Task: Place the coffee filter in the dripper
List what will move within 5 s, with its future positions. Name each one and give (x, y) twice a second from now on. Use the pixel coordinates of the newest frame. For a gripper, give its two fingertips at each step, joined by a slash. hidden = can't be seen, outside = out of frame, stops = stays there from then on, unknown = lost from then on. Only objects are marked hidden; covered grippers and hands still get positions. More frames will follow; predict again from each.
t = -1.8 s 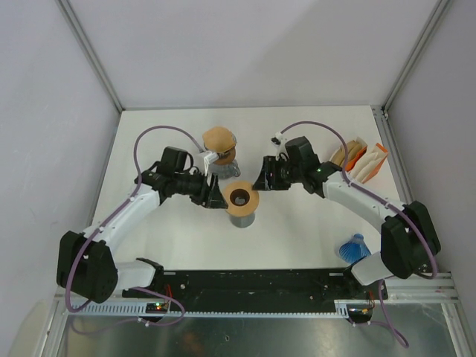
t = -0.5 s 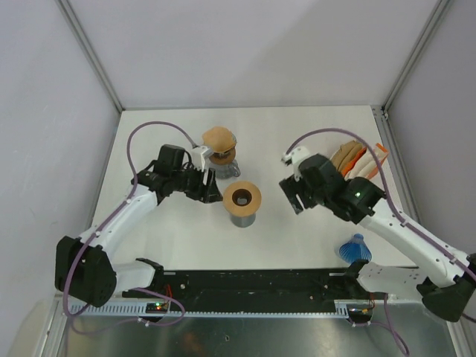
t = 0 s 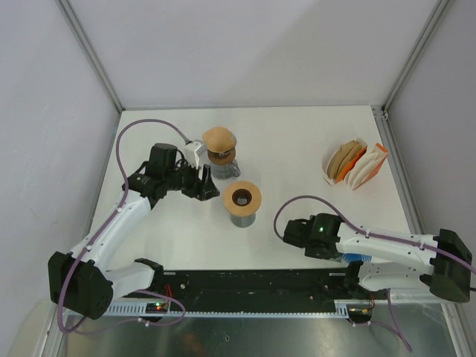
blue ribbed dripper: (355, 249) hidden hidden hidden (293, 177) (257, 175) (244, 184) (243, 189) stops
robot's left gripper: (206, 187)/(219, 193) (206, 187)/(219, 192) (206, 187)/(219, 193) (205, 186)/(218, 191) (205, 183)/(218, 188) (204, 173)/(217, 178) (208, 172)/(220, 177) (220, 177)/(231, 182) (224, 180)/(233, 185) (225, 180)/(234, 184) (233, 181)/(233, 181)
robot's right gripper: (340, 247)/(343, 226) (356, 249)/(354, 229) (360, 238)/(360, 238) (330, 206)/(330, 206) (308, 164)/(308, 164) (260, 180)/(260, 180) (253, 191)/(254, 191) (253, 193)/(253, 193) (247, 190)/(254, 188) (250, 188)/(255, 186) (252, 183)/(252, 183)

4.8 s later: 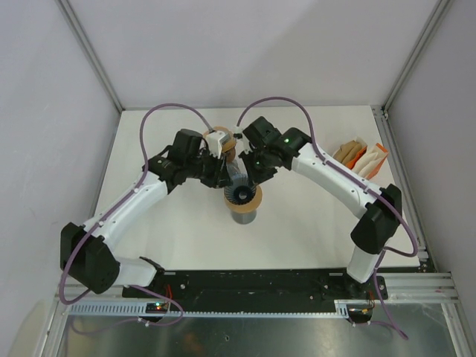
robot's left gripper: (230, 182)/(232, 183) (236, 178)/(236, 178) (236, 179)/(236, 179) (231, 177)/(234, 178) (227, 164)/(237, 169) (204, 138)/(221, 148) (181, 145)/(200, 152) (175, 142)/(194, 147) stops
robot's right gripper: (252, 185)/(252, 185) (253, 183)/(253, 183) (252, 183)/(252, 183) (250, 182)/(251, 182) (245, 173)/(253, 171) (284, 140)/(301, 135) (344, 152)/(349, 153) (362, 161)/(364, 162) (357, 165)/(361, 167) (380, 159)/(383, 162) (376, 151)/(379, 154)

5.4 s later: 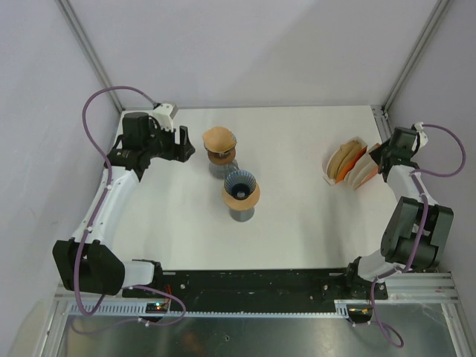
white paper coffee filter: (361, 165) (361, 165) (361, 165) (359, 161) (357, 156) (335, 147) (291, 150) hidden (257, 140) (258, 138) (260, 143)
robot's left gripper: (175, 144)/(194, 149) (174, 144)/(193, 149) (174, 145)/(193, 149) (175, 145)/(194, 150) (178, 146)/(196, 151) (198, 140)/(212, 149) (256, 139)/(272, 163) (260, 134)/(277, 154) (268, 144)/(268, 144) (254, 137)/(254, 137) (254, 140)/(254, 140)
robot's right gripper: (374, 152)/(377, 154) (373, 152)/(375, 155) (372, 155)/(372, 155) (377, 142)/(377, 142) (380, 138)/(380, 138) (338, 127)/(338, 127) (293, 132)/(293, 132) (285, 132)/(285, 132) (275, 134)/(278, 134) (258, 150)/(272, 149) (271, 144)/(272, 144)

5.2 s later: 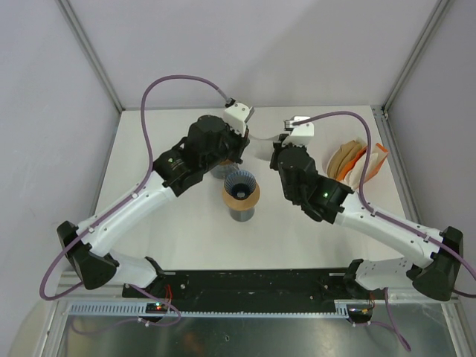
white paper coffee filter: (262, 147) (257, 149) (251, 151) (242, 157) (243, 166) (243, 175) (240, 180) stops
robot's left gripper: (249, 140)/(249, 140) (245, 140)/(245, 140) (235, 141)/(246, 150) (209, 132)/(233, 150) (203, 142)/(223, 156) (214, 159)/(229, 171) (212, 157)/(227, 169) (212, 158)/(228, 170) (203, 154)/(220, 164) (202, 160)/(220, 166) (212, 177)/(225, 181)
robot's right gripper: (278, 142)/(278, 142) (267, 140)/(272, 140) (271, 141)/(271, 141) (253, 153)/(253, 153) (251, 171)/(251, 171) (250, 174)/(250, 174) (243, 173)/(250, 170) (242, 164)/(251, 160) (239, 176)/(239, 176) (239, 193)/(239, 193) (240, 192)/(240, 192)

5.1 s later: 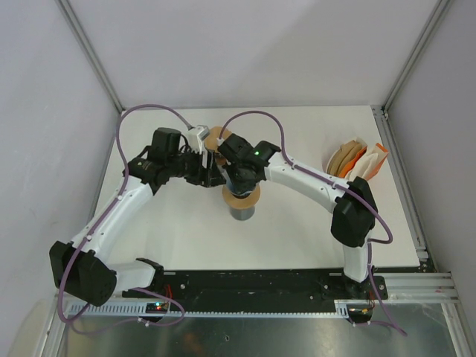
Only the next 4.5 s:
robot's left gripper: (212, 177)/(226, 181) (214, 178)/(226, 182) (214, 178)/(226, 181) (214, 167)/(226, 171) (216, 176)/(227, 180) (215, 173)/(229, 179) (202, 157)/(219, 163) (159, 159)/(180, 161) (154, 182)/(176, 182) (155, 178)/(177, 179)
robot's right gripper: (240, 191)/(240, 191) (235, 186)/(240, 183) (232, 178)/(242, 173) (237, 169)/(250, 162) (248, 176)/(262, 169) (248, 172)/(262, 165) (264, 157)/(281, 151) (314, 164)/(332, 164) (323, 177)/(340, 178) (322, 180)/(339, 181)

